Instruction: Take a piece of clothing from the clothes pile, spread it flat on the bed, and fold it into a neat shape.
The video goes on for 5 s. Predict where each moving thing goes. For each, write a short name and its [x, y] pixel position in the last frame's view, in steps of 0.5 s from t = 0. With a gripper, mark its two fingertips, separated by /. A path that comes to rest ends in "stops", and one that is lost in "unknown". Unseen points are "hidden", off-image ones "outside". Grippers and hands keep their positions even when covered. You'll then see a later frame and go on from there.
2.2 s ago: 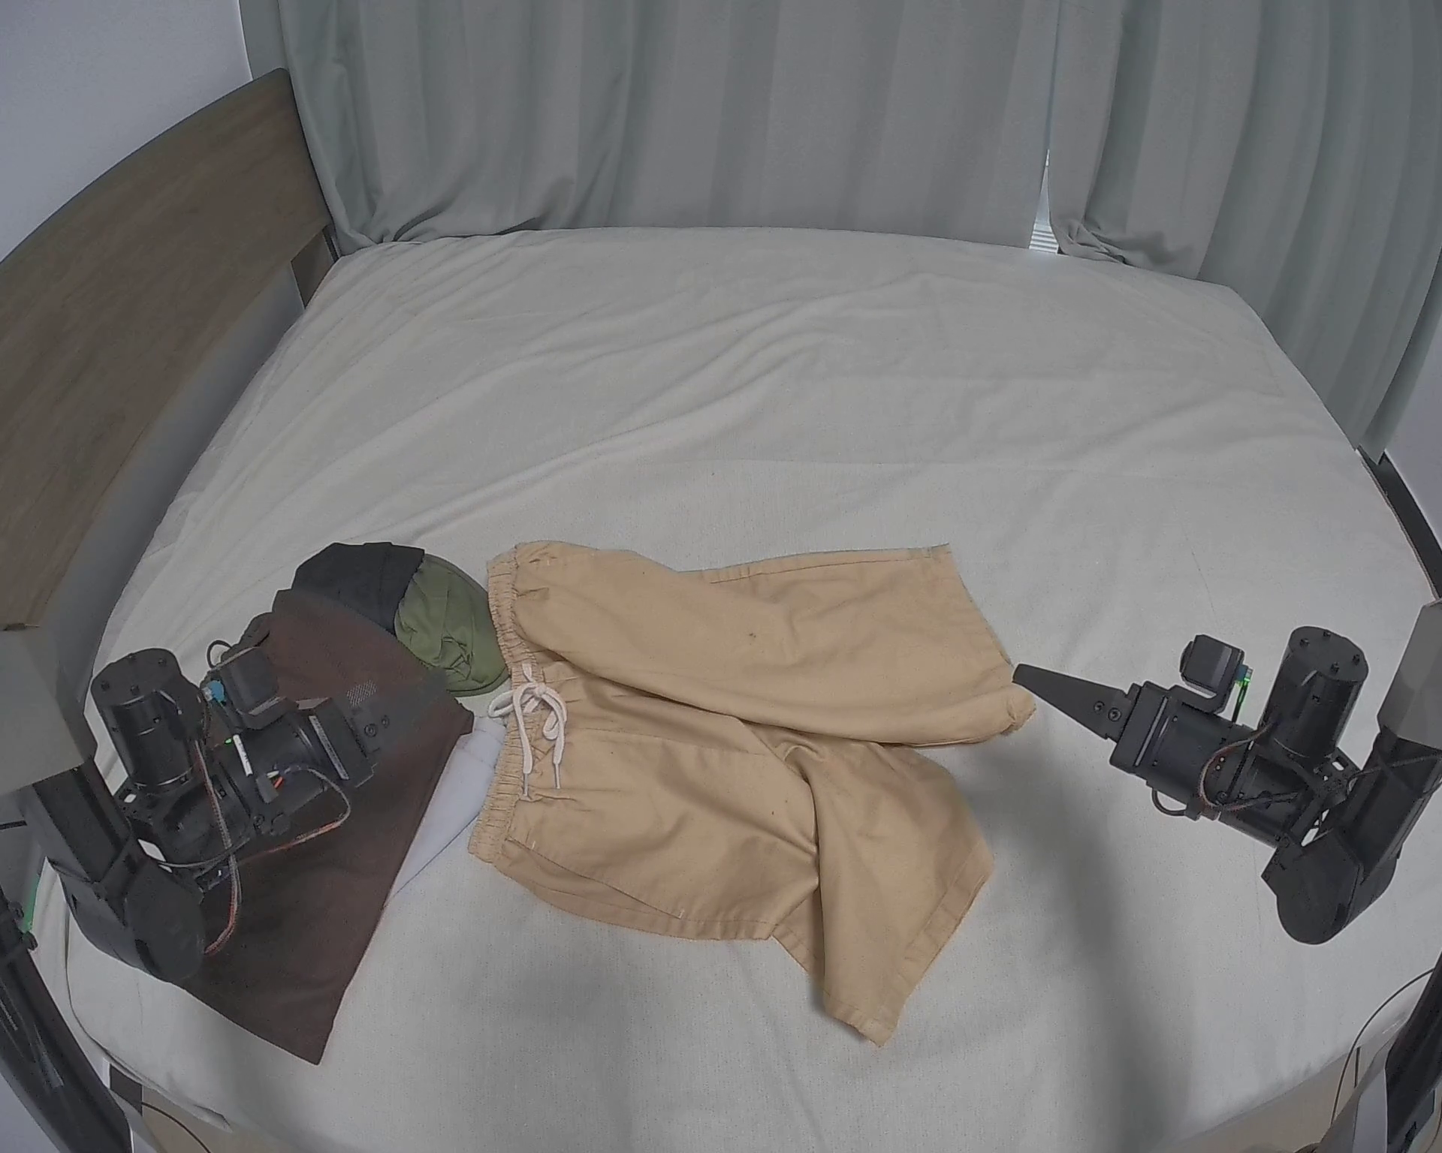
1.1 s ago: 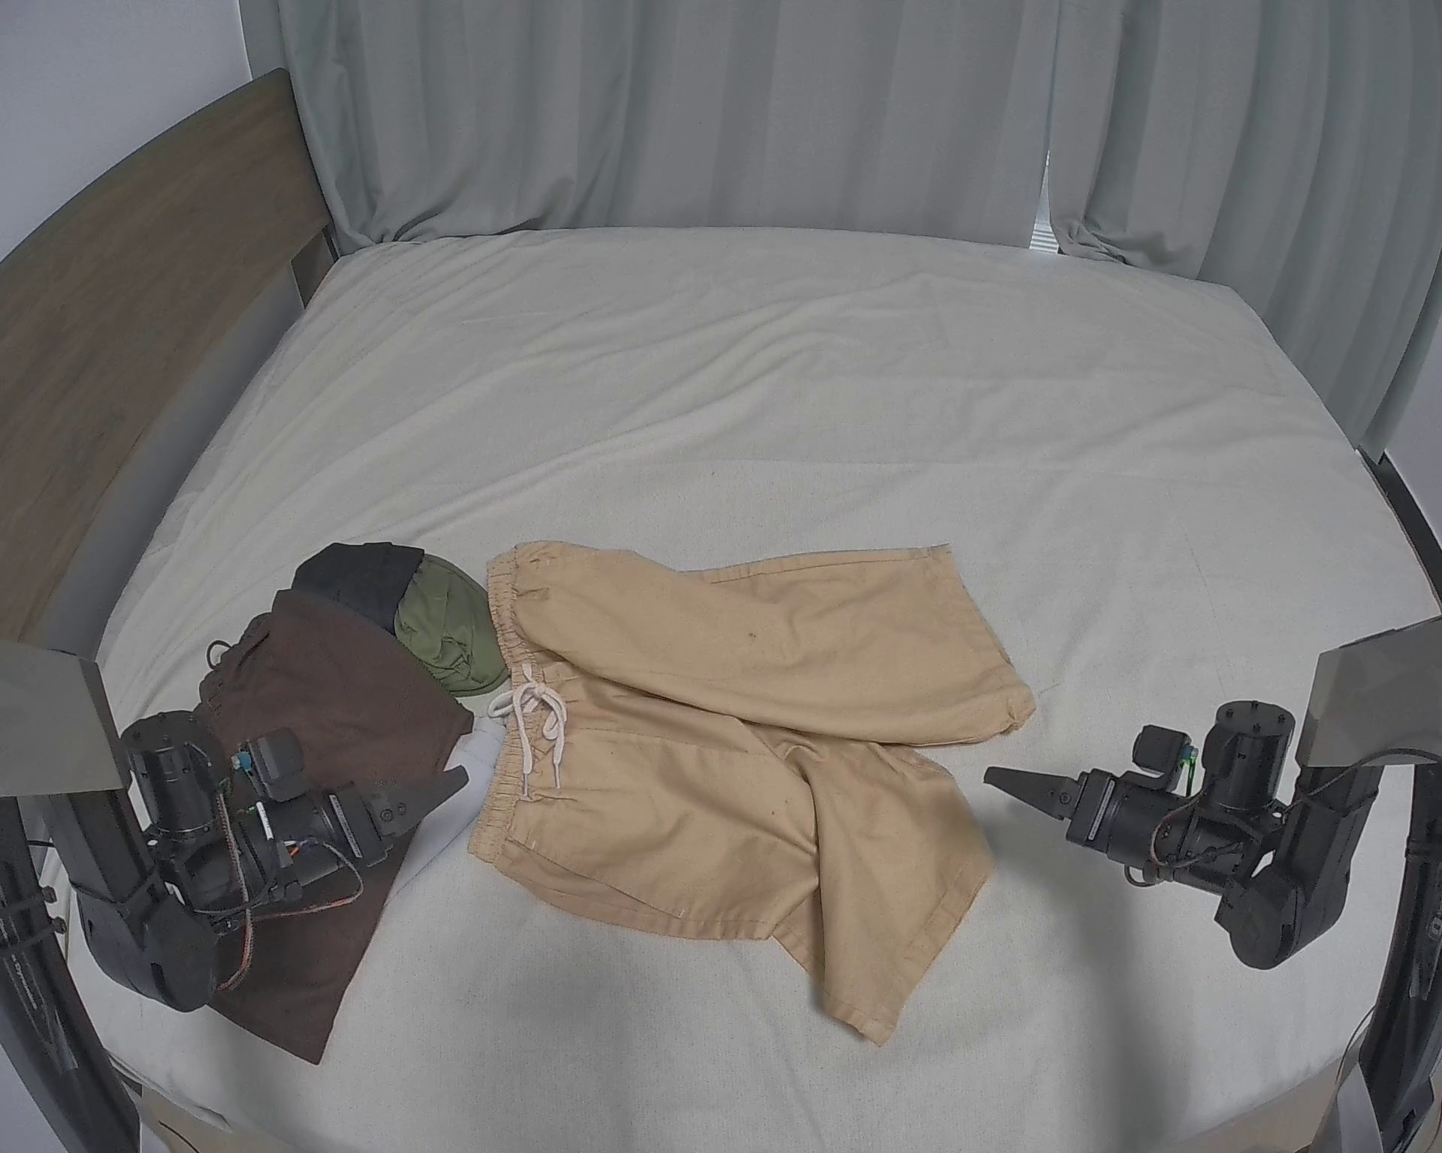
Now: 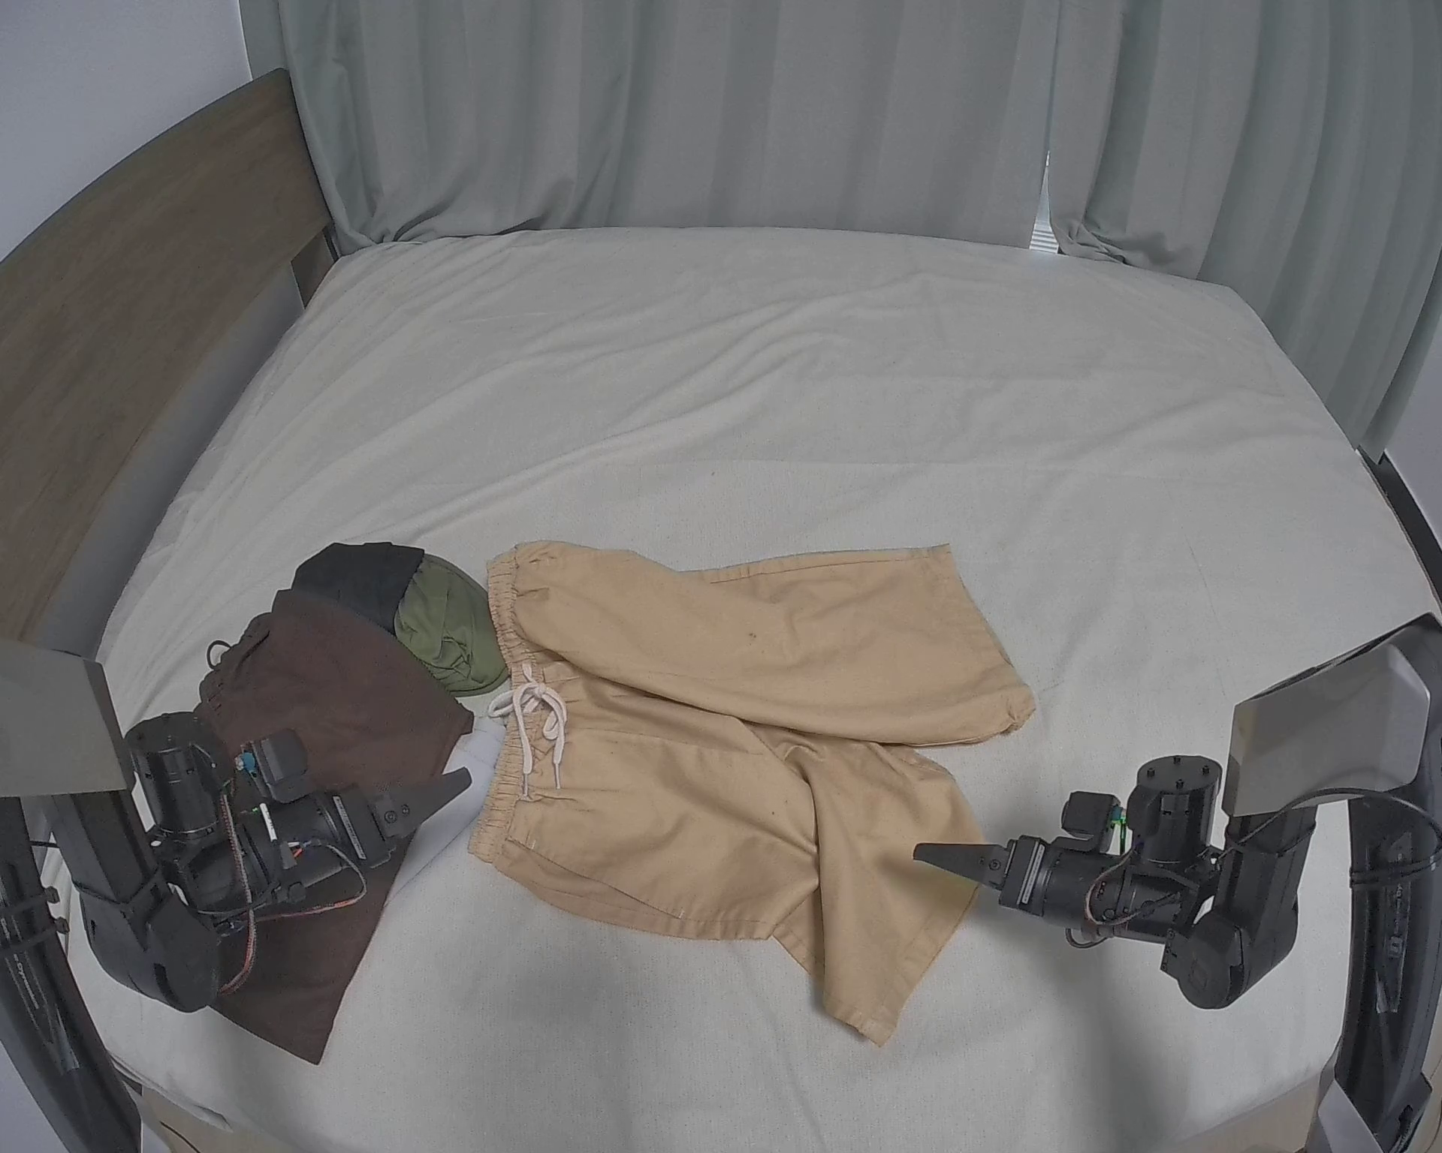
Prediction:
robot's left gripper: [403, 779]/[463, 775] [403, 780]/[464, 776] [405, 782]/[466, 778] [408, 783]/[469, 780] [408, 782]/[469, 779] [412, 774]/[472, 772] [418, 766]/[473, 767] [425, 782]/[478, 782] [437, 808]/[491, 806] [452, 833]/[507, 827] [471, 842]/[524, 822]
robot's right gripper: [921, 846]/[973, 868] [937, 770]/[984, 801] [973, 731]/[1019, 767] [989, 749]/[1015, 769] [1021, 735]/[1023, 736] [1021, 721]/[1023, 723] [1008, 671]/[1060, 702] [963, 687]/[1020, 702] [957, 704]/[1016, 712] stops

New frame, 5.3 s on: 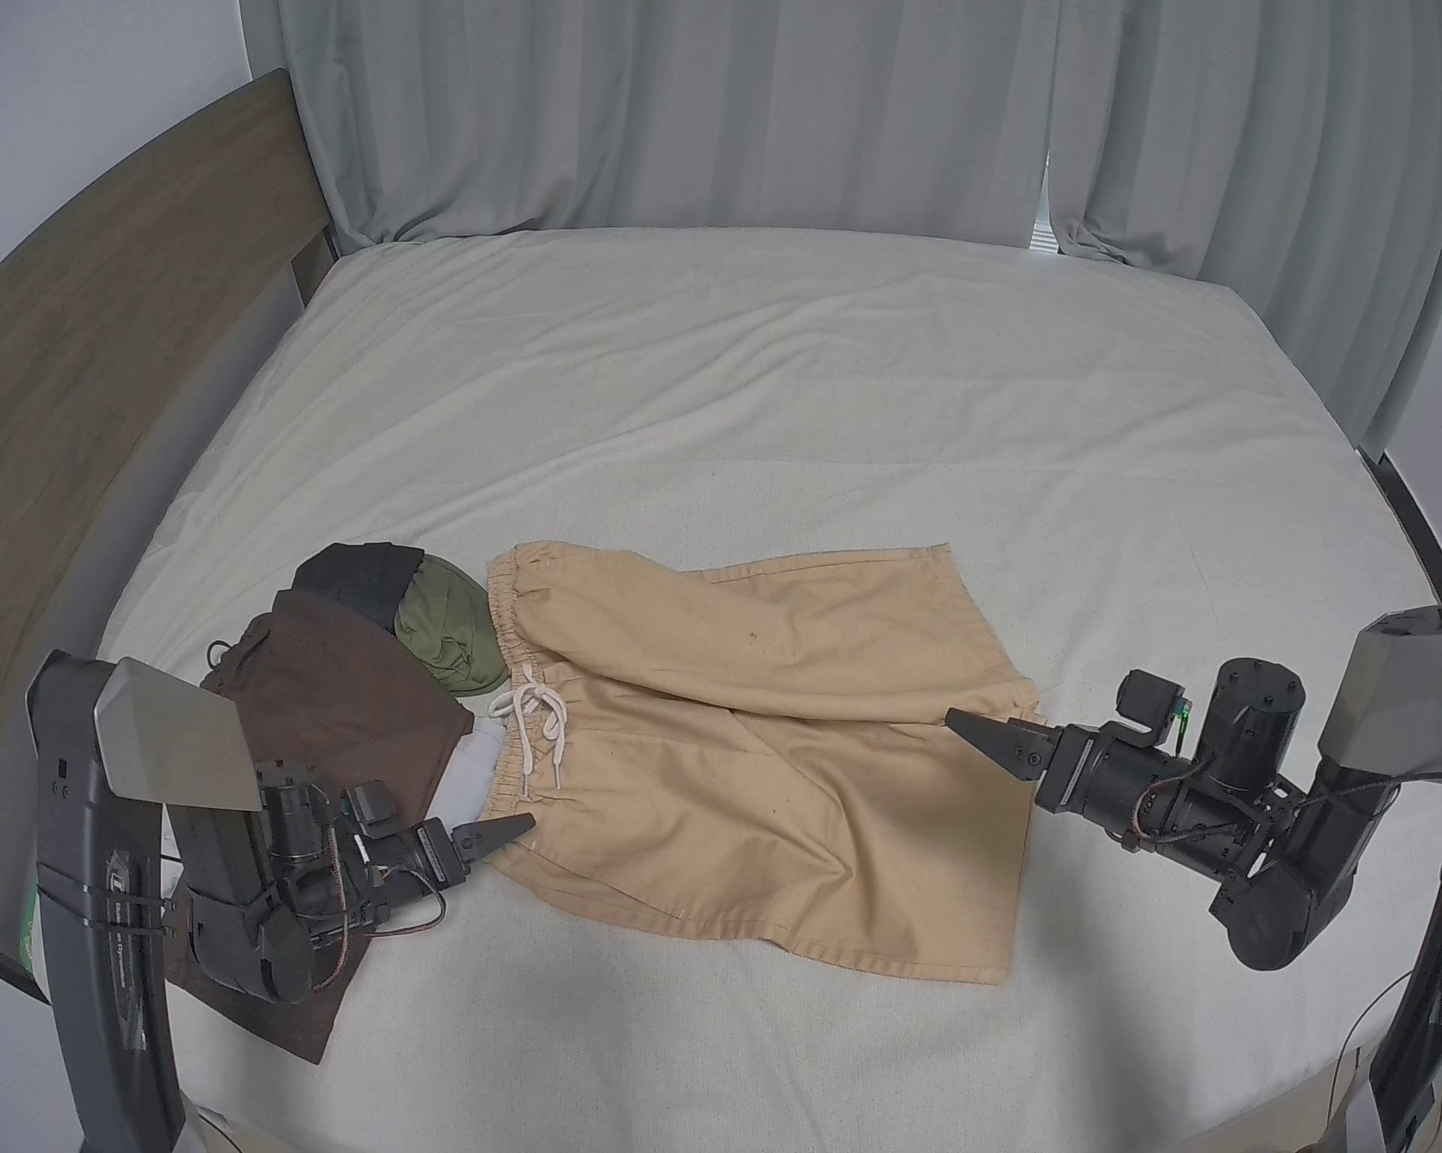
robot's left gripper: [477, 841]/[530, 820] [503, 839]/[507, 838] stops
robot's right gripper: [954, 710]/[1013, 718] [954, 723]/[1014, 731] [962, 867]/[1026, 855] [968, 934]/[1033, 927] [964, 964]/[1028, 962] [931, 963]/[993, 972] [935, 935]/[994, 947] [952, 935]/[1007, 945] [951, 927]/[1005, 940] [979, 941]/[982, 942] [996, 957]/[999, 957]

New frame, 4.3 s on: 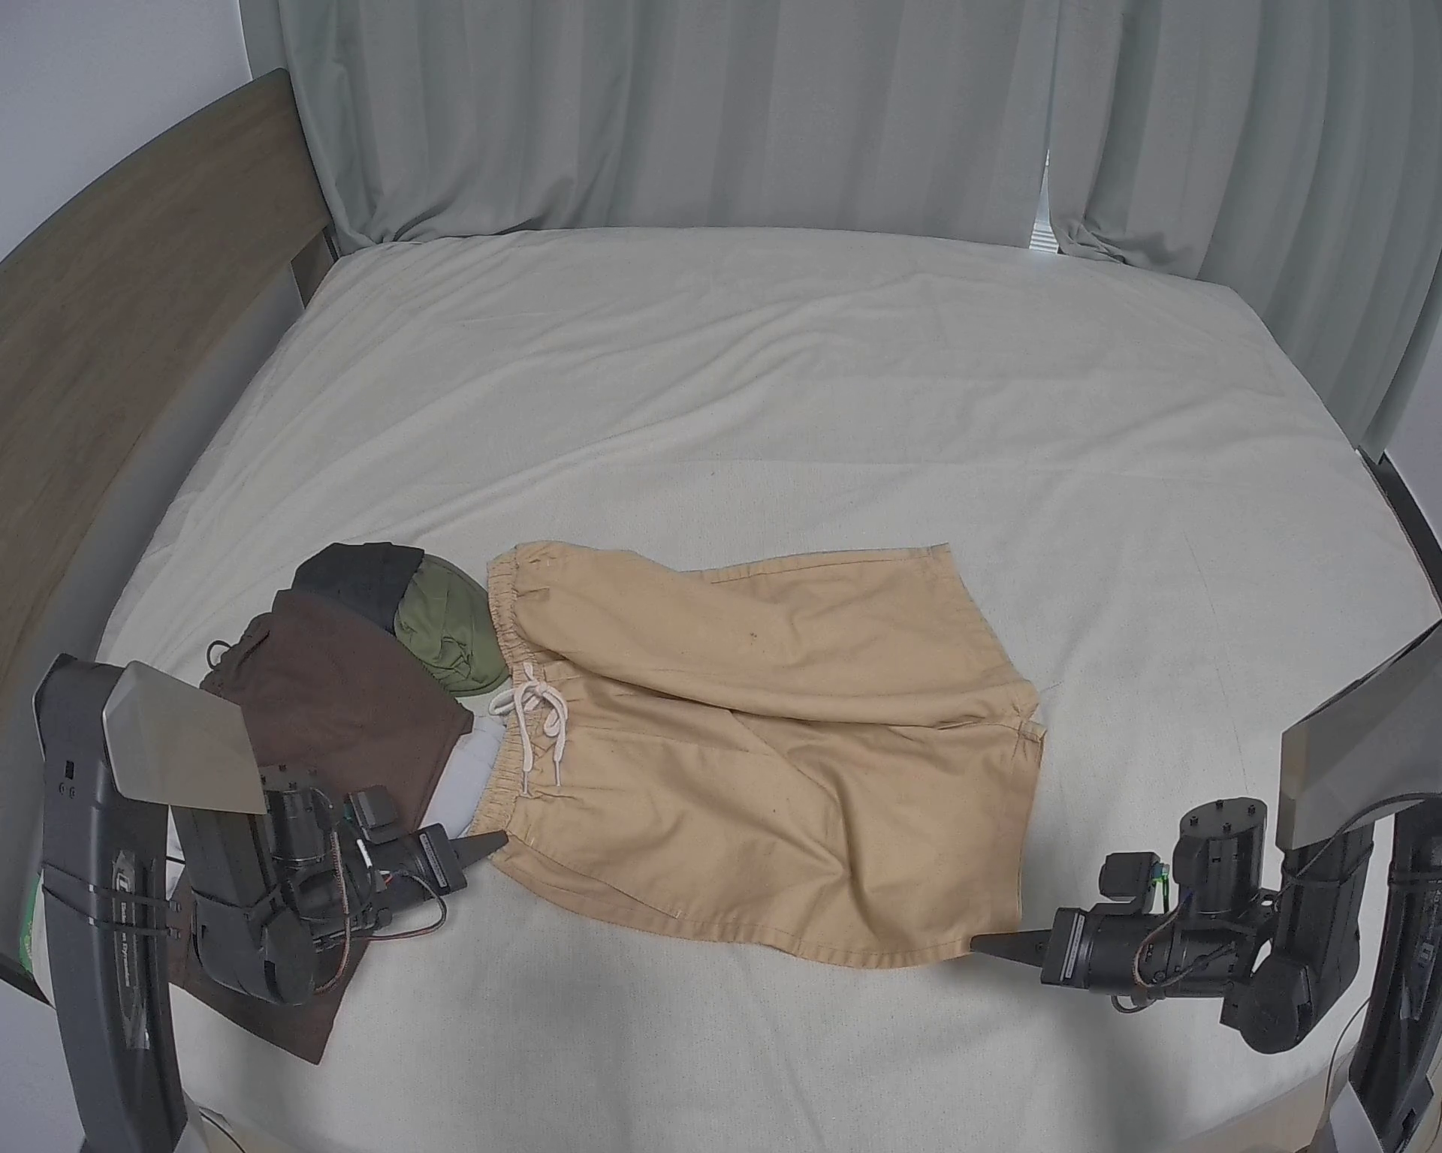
tan drawstring shorts: [764, 752] [766, 752] [763, 771] [762, 786] stops
robot's left gripper: [498, 836]/[502, 834] [498, 836]/[502, 835] [487, 861]/[491, 860] [473, 914]/[478, 914] [476, 944]/[481, 945] [457, 943]/[514, 950] [459, 938]/[517, 945] [482, 939]/[486, 939] stops
robot's right gripper: [976, 937]/[985, 939] [983, 946]/[985, 946] [1007, 962]/[1010, 962] [1014, 983]/[1017, 983] [1019, 985]/[1022, 985] [983, 969]/[1048, 974] [980, 979]/[1046, 984] [977, 979]/[1043, 983] [969, 983]/[1034, 986] [1007, 981]/[1010, 981] [1021, 966]/[1025, 967]

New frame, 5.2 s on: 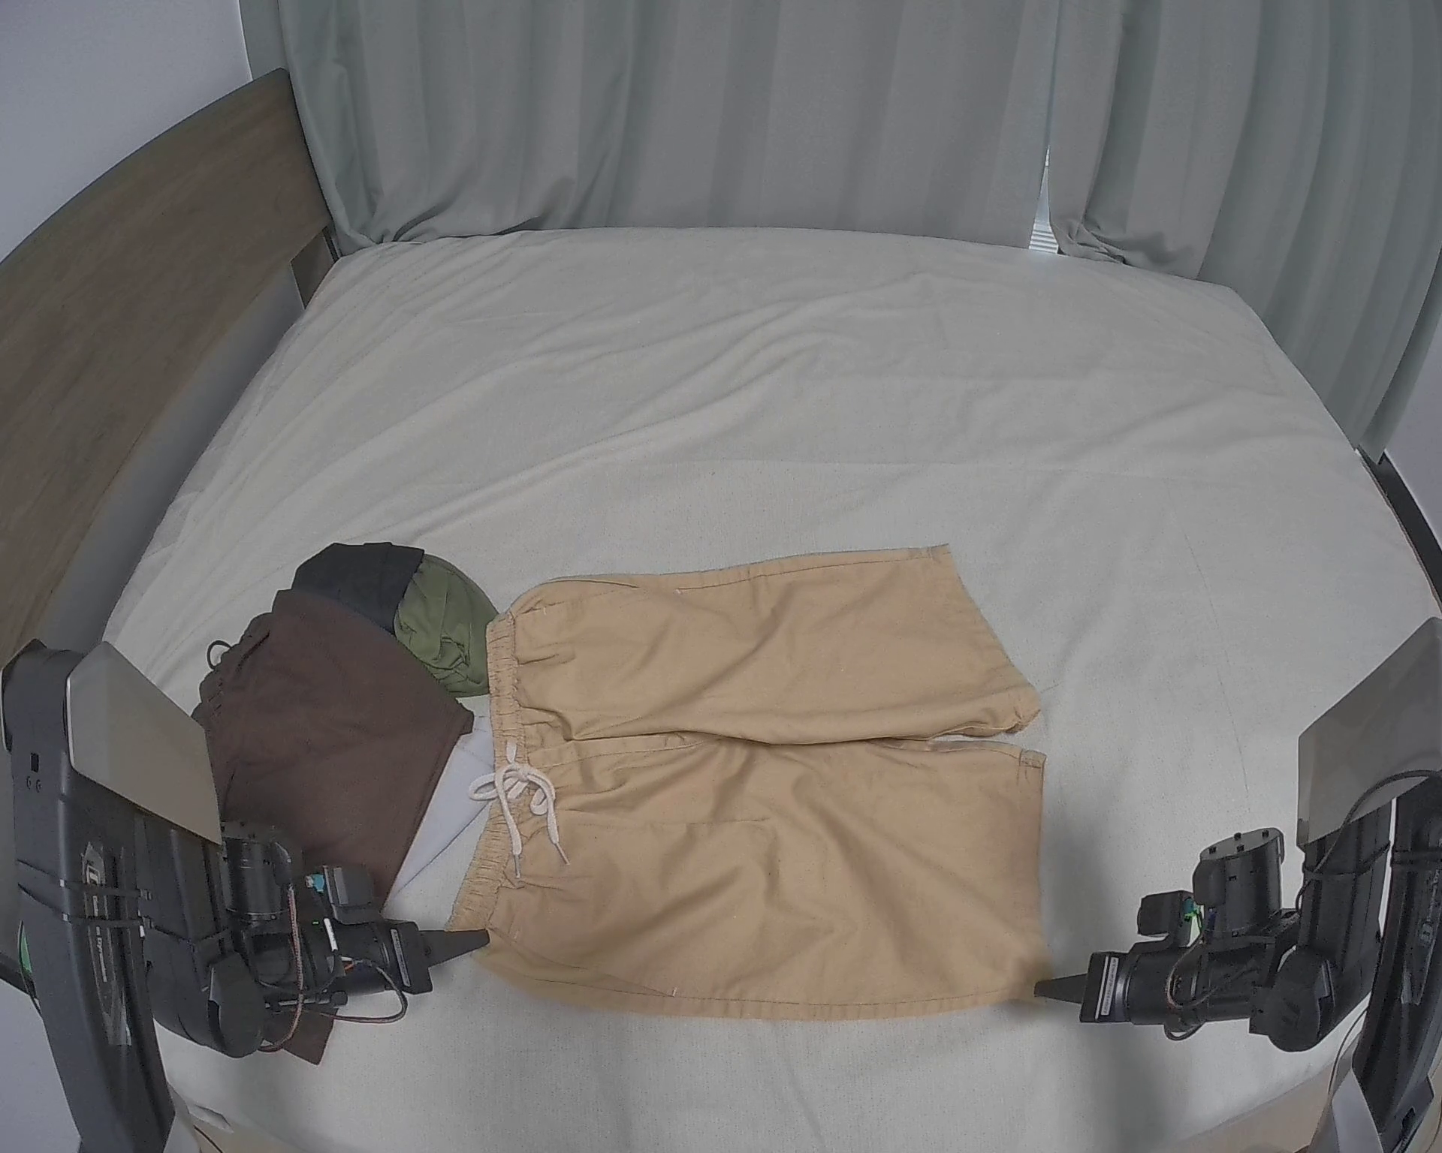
tan drawstring shorts: [764, 793] [764, 795] [764, 795] [764, 795] [764, 798] [764, 812] [762, 828] [762, 817] [759, 804] [755, 796] [758, 777]
robot's left gripper: [480, 935]/[484, 936] [481, 936]/[485, 937] [481, 936]/[485, 937] [481, 937]/[486, 937] [479, 933]/[483, 933] [466, 955]/[470, 956] [461, 1014]/[465, 1016] [455, 978]/[460, 980] [466, 937]/[470, 938] [466, 897]/[470, 897] [474, 832]/[477, 831]
robot's right gripper: [1039, 981]/[1042, 981] [1047, 986]/[1051, 986] [998, 980]/[1061, 977] [1003, 995]/[1033, 993] [1019, 988]/[1023, 988] [1030, 1017]/[1033, 1016] [1041, 1019]/[1045, 1017] [1041, 985]/[1044, 983] [1037, 925]/[1040, 924] [1036, 914]/[1040, 914] [1035, 884]/[1038, 884]

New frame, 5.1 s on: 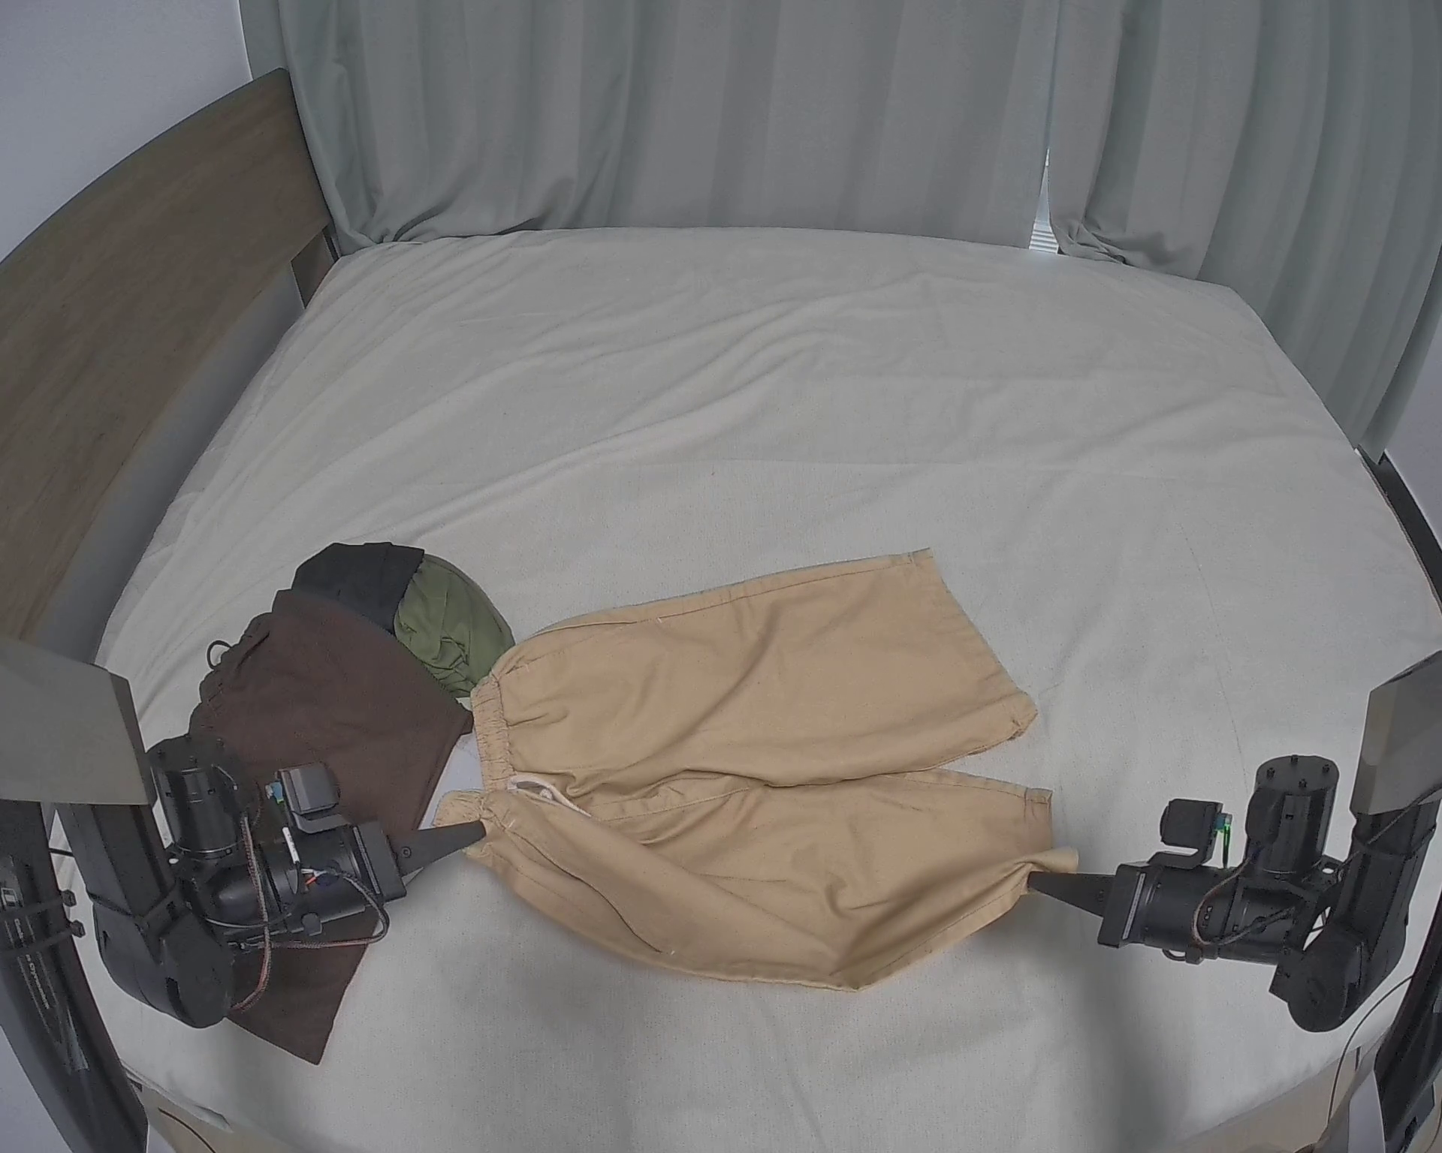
tan drawstring shorts: [759, 772] [759, 741] [764, 726] [769, 711] [771, 700] [768, 694] [769, 686] [770, 682] [769, 678] [756, 689] [753, 693]
robot's left gripper: [474, 828]/[477, 827] [467, 808]/[471, 808] [465, 786]/[468, 784] [465, 763]/[468, 761] [460, 743]/[464, 741] [453, 717]/[457, 715] [455, 694]/[459, 691] [463, 679]/[467, 676] [465, 671]/[469, 668] [448, 675]/[473, 651] [427, 680]/[473, 637]
robot's right gripper: [1034, 875]/[1038, 875] [1035, 776]/[1038, 776] [1040, 687]/[1042, 689] [1044, 629]/[1047, 631] [1046, 588]/[1048, 589] [1026, 564]/[1028, 566] [1009, 544]/[1012, 546] [1001, 529]/[1003, 531] [983, 522]/[985, 524] [973, 531]/[981, 538] [956, 530]/[999, 563]

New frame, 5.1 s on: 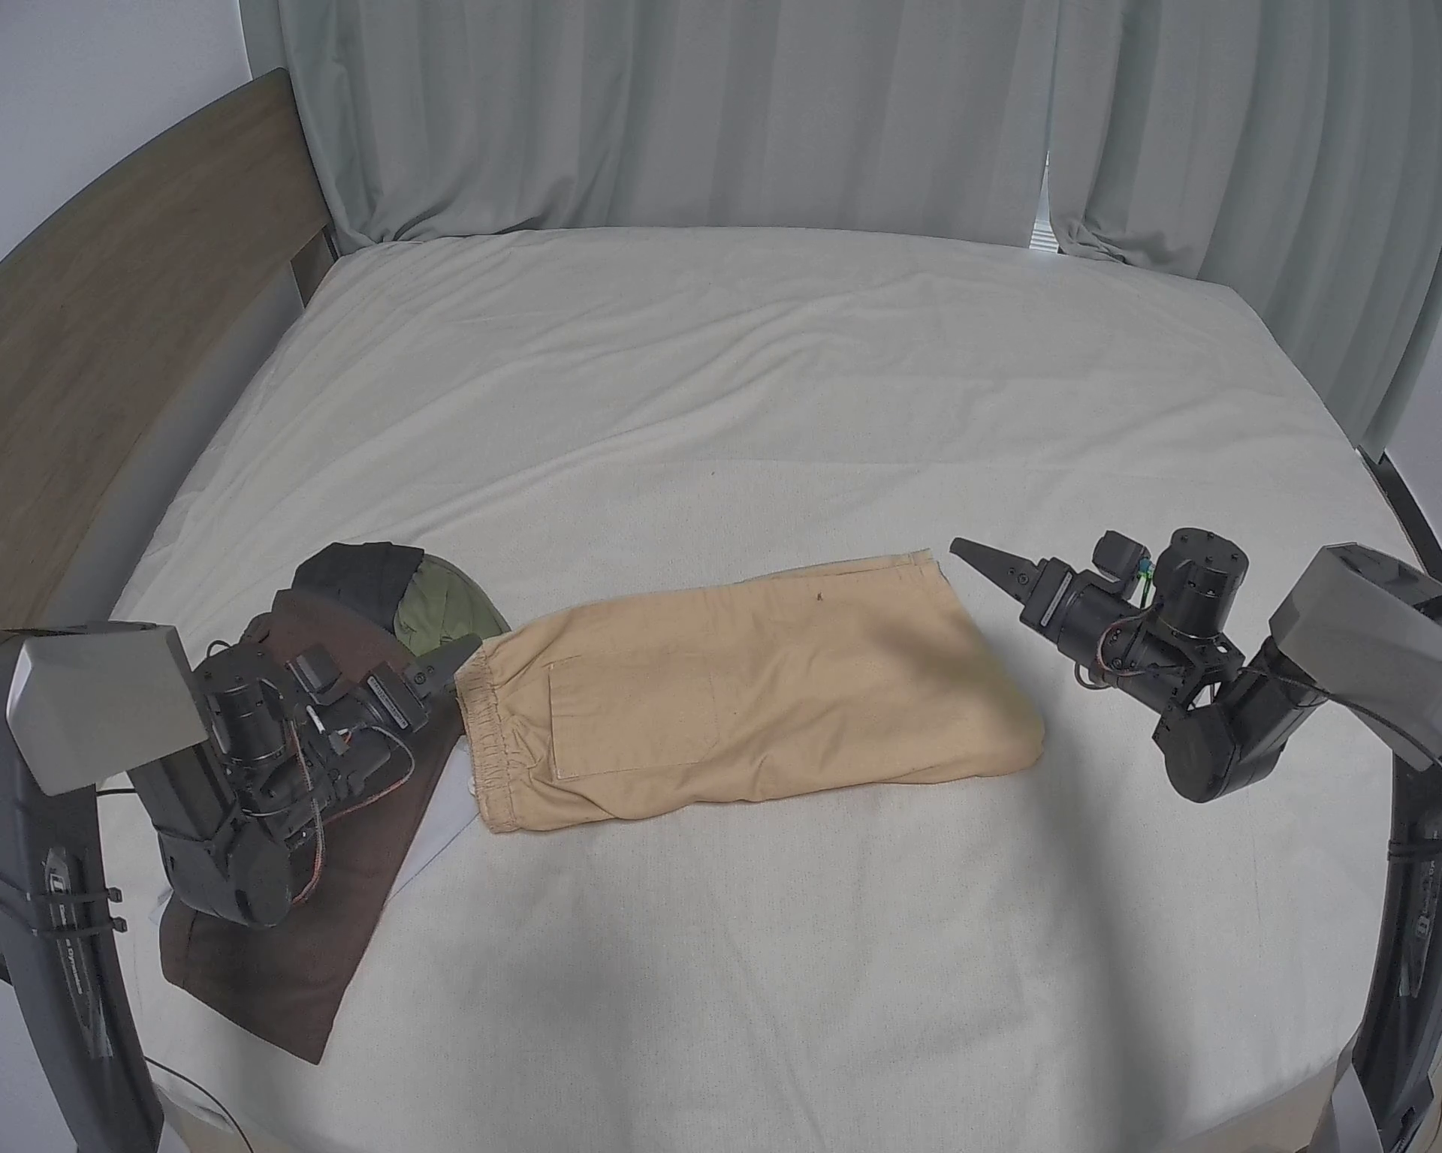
tan drawstring shorts: [753, 694] [753, 694] [753, 694] [753, 694] [753, 694] [753, 694] [753, 694] [754, 696] [762, 708] [769, 720] [780, 736]
robot's left gripper: [427, 683]/[474, 640] [416, 677]/[475, 651] [425, 693]/[493, 681] [423, 710]/[496, 711] [423, 714]/[495, 714] [428, 719]/[500, 720] [427, 719]/[499, 720] [428, 720]/[500, 721] [432, 721]/[502, 724] [428, 711]/[498, 713] [416, 699]/[485, 700]
robot's right gripper: [958, 540]/[1002, 572] [980, 615]/[1023, 645] [954, 707]/[1002, 731] [892, 755]/[949, 775] [879, 772]/[937, 791] [867, 758]/[923, 782] [845, 718]/[892, 754] [860, 717]/[885, 738] [872, 739]/[875, 742] [894, 754]/[898, 757] [930, 804]/[934, 806]

